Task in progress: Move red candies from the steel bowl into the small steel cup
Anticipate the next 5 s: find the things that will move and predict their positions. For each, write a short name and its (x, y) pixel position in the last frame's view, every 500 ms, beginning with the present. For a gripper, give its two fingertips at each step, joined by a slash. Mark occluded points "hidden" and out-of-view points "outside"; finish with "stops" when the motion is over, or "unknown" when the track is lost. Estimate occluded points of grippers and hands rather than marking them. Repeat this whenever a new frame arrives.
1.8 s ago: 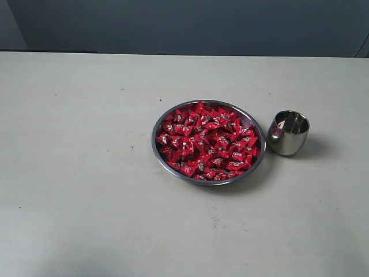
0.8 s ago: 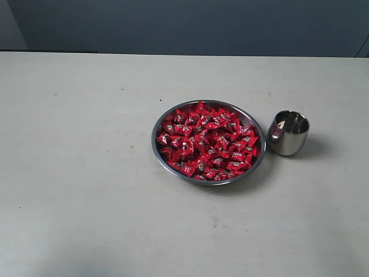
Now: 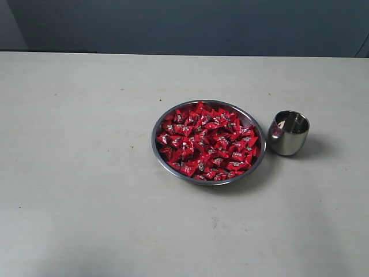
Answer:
red wrapped candy: (220, 140) (220, 140) (220, 140) hidden hidden (223, 118) (281, 117) hidden hidden hidden hidden
red wrapped candy: (199, 144) (199, 144) (199, 144) (199, 144) (198, 144) (197, 145) (197, 145) (197, 145) (197, 145) (196, 136) (194, 120)
robot's right gripper: outside outside (243, 132)/(249, 130) (218, 134)/(230, 131) (218, 150)/(218, 150) (224, 117)/(225, 117) (298, 115)/(298, 115) (288, 123)/(301, 122) (230, 126)/(248, 123) (189, 149)/(200, 147) (195, 123)/(196, 123)

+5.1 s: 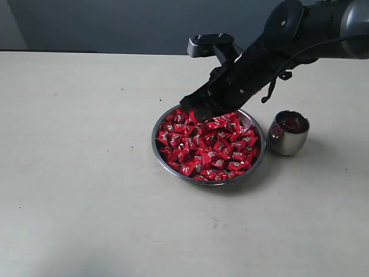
red wrapped candy: (193, 117) (228, 118) (263, 120) (291, 121) hidden hidden hidden hidden hidden hidden hidden
red wrapped candy: (212, 126) (212, 126) (212, 126) (212, 126) (212, 126) (212, 126) (212, 130) (214, 115) (261, 74) (297, 99) (290, 124)
robot's right gripper: (195, 119)/(196, 119) (217, 98)/(218, 98) (292, 94)/(293, 94) (284, 117)/(298, 117) (238, 109)/(254, 108) (199, 115)/(216, 111) (202, 125)/(212, 123) (207, 109)/(207, 109) (250, 61)/(250, 60) (300, 96)/(300, 96) (288, 112)/(291, 112)

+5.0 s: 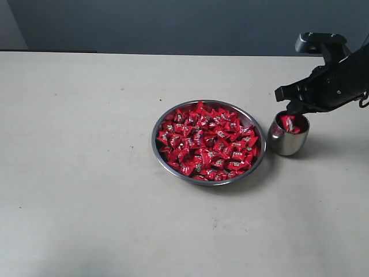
red wrapped candy: (210, 156) (210, 156) hidden hidden (240, 110) (287, 114) (287, 120) (288, 125) stops
robot's right gripper: (288, 112)/(291, 112) (232, 114)/(246, 111) (194, 150)/(212, 144) (204, 159)/(212, 156) (223, 109)/(232, 105) (270, 109)/(280, 107) (269, 114)/(289, 110) (253, 96)/(274, 94) (198, 132)/(217, 124) (172, 146)/(191, 139) (157, 136)/(175, 132)

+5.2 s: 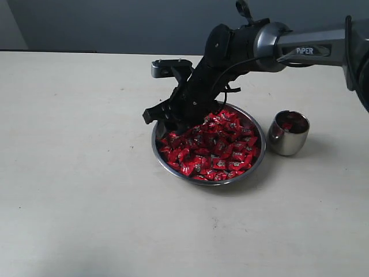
red wrapped candy: (165, 138) hidden (213, 93) (270, 109) (289, 124) (291, 127) (292, 128) (291, 126) stops
robot's right gripper: (155, 138)/(173, 134) (158, 140)/(165, 139) (196, 100)/(204, 98) (290, 120)/(298, 119) (289, 117)/(297, 116) (273, 117)/(294, 115) (223, 140)/(242, 135) (214, 152)/(231, 148) (223, 141)/(223, 141) (220, 138)/(226, 137) (215, 155)/(229, 151)

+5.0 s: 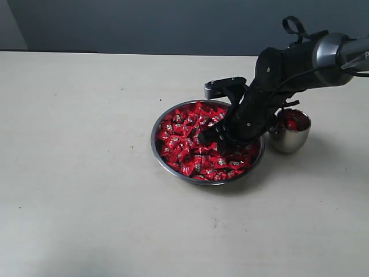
red wrapped candy: (224, 151) hidden (295, 107) (293, 124) (297, 126) stops
red wrapped candy: (219, 163) (219, 163) (219, 163) (219, 163) (219, 163) (219, 162) (216, 155) (277, 121) (291, 122) stops
robot's right gripper: (218, 155)/(227, 152) (225, 126)/(225, 126) (292, 103)/(292, 103) (281, 117)/(299, 114) (237, 122)/(249, 120) (210, 164)/(228, 157) (217, 160)/(218, 160) (292, 110)/(292, 110) (272, 116)/(294, 113) (206, 136)/(227, 132) (184, 161)/(207, 154)

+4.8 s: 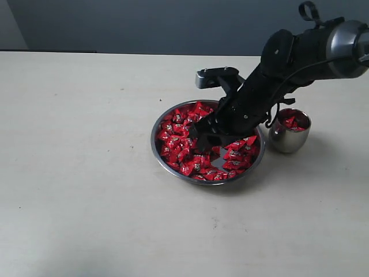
red wrapped candy: (198, 164) hidden (194, 155) (262, 120) (292, 118) (293, 122) stops
red wrapped candy: (205, 163) hidden (202, 165) (202, 165) (202, 165) (202, 165) (202, 165) (203, 167) (205, 162) (218, 141) (269, 116)
robot's right gripper: (194, 152)/(217, 146) (188, 171)/(198, 167) (198, 157)/(199, 157) (267, 113)/(268, 113) (295, 110)/(302, 110) (272, 99)/(292, 100) (203, 141)/(220, 137) (195, 168)/(211, 163) (198, 162)/(199, 162) (211, 129)/(211, 129) (289, 95)/(289, 95)

